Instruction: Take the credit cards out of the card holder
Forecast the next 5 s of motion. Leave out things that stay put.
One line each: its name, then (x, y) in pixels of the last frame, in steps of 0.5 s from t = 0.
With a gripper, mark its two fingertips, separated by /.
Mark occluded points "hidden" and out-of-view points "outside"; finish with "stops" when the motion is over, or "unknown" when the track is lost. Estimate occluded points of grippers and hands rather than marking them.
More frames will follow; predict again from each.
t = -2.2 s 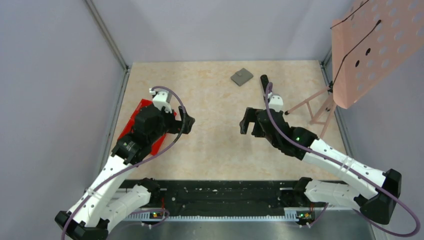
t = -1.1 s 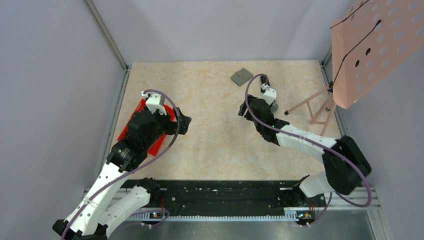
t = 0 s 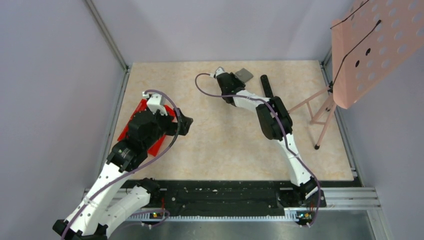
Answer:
grey card holder: (242, 77) (242, 76) (242, 75) (242, 76) (243, 78) hidden hidden (227, 154) stops
robot's left gripper: (173, 117)/(191, 119) (173, 117)/(191, 119) (174, 117)/(191, 119) (174, 117)/(192, 119) (170, 117)/(188, 118) (149, 117)/(169, 114) (137, 118)/(159, 112) (153, 121)/(171, 117) (187, 144)/(199, 142) (210, 155)/(219, 155) (216, 157)/(220, 157)
robot's right gripper: (237, 87)/(242, 83) (237, 84)/(241, 80) (236, 83)/(240, 79) (235, 81)/(238, 78) (237, 85)/(237, 85) (221, 113)/(221, 113) (217, 142)/(217, 142) (232, 162)/(233, 159) (227, 156)/(232, 154) (236, 153)/(242, 152) (229, 154)/(237, 153)

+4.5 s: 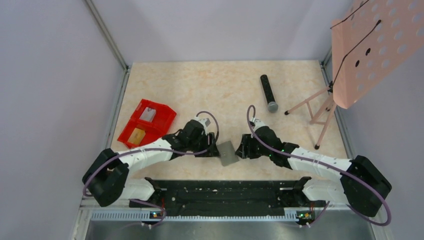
robot's left gripper: (211, 155)/(220, 155) (216, 157)/(220, 157) (218, 157)/(220, 157) (218, 151)/(224, 151) (216, 152)/(224, 152) (216, 155)/(223, 155) (220, 155)/(220, 155) (217, 153)/(217, 153) (216, 156)/(216, 156) (212, 157)/(214, 157) (212, 159)/(214, 159)
robot's right gripper: (236, 153)/(242, 152) (229, 154)/(237, 153) (233, 156)/(233, 156) (230, 154)/(230, 154) (228, 156)/(228, 156) (229, 155)/(229, 155) (230, 156)/(230, 156) (236, 155)/(236, 155) (237, 152)/(244, 152) (228, 153)/(244, 153) (222, 154)/(239, 154)

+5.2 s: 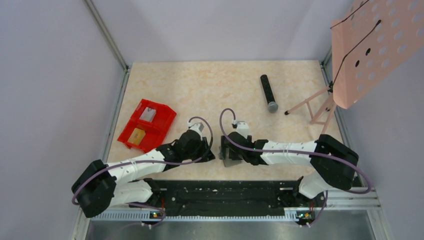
robot's left gripper: (211, 157)/(215, 157) (211, 156)/(218, 155) (214, 153)/(223, 152) (216, 156)/(222, 156) (217, 158)/(217, 158) stops
robot's right gripper: (221, 153)/(238, 153) (221, 153)/(237, 152) (230, 156)/(246, 155) (230, 157)/(246, 156) (224, 157)/(241, 155) (223, 158)/(241, 155) (221, 159)/(238, 156) (220, 160)/(237, 157) (222, 159)/(239, 156) (225, 156)/(240, 153) (230, 152)/(240, 151)

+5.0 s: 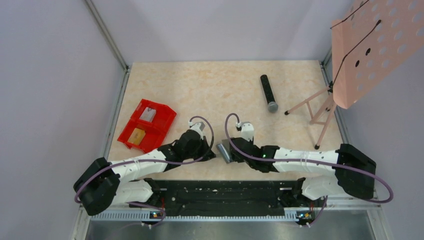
robot's right gripper: (230, 152)/(240, 150) (249, 151)/(250, 151) (250, 155)/(256, 155) (235, 145)/(241, 145) (216, 154)/(221, 153) (221, 152)/(232, 151) (220, 155)/(234, 152) (223, 155)/(234, 153) (225, 153)/(236, 152) (227, 152)/(237, 151) (231, 150)/(242, 149)

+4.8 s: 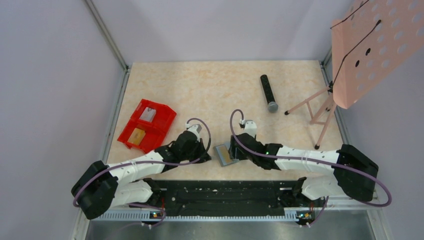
robot's left gripper: (210, 158)/(210, 158) (210, 158)/(210, 158) (208, 158)/(208, 158) (207, 154)/(207, 154) (204, 153)/(204, 153) (205, 148)/(207, 147) (214, 144)/(217, 144) (218, 151)/(221, 150) (221, 151)/(224, 150) (223, 151)/(226, 151) (225, 152)/(226, 152)
robot's right gripper: (230, 150)/(240, 150) (237, 150)/(247, 149) (243, 149)/(249, 149) (228, 144)/(230, 144) (236, 155)/(237, 155) stops

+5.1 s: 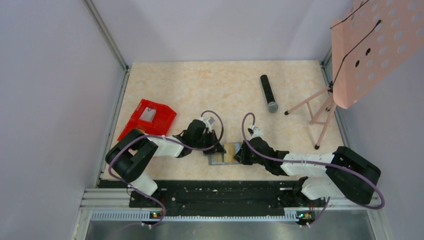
gold credit card: (229, 152) (227, 152) (217, 151) (215, 147) (217, 153) (217, 150) (216, 143) (220, 123) (218, 118) (214, 117) (199, 110)
robot's left gripper: (226, 152)/(226, 152) (223, 152)/(223, 152) (215, 149)/(215, 149) (210, 141)/(210, 141) (213, 151)/(213, 151) (214, 153)/(214, 153) (205, 141)/(212, 142) (194, 124)/(201, 121) (203, 125)/(209, 122) (210, 122)/(210, 122) (195, 115)/(195, 115)
robot's right gripper: (234, 157)/(235, 157) (235, 157)/(236, 157) (236, 158)/(236, 158) (229, 152)/(231, 151) (225, 150)/(233, 145) (223, 149)/(223, 149) (223, 140)/(223, 140) (228, 122)/(228, 122) (227, 116)/(227, 116) (227, 118)/(227, 118) (229, 123)/(233, 125)

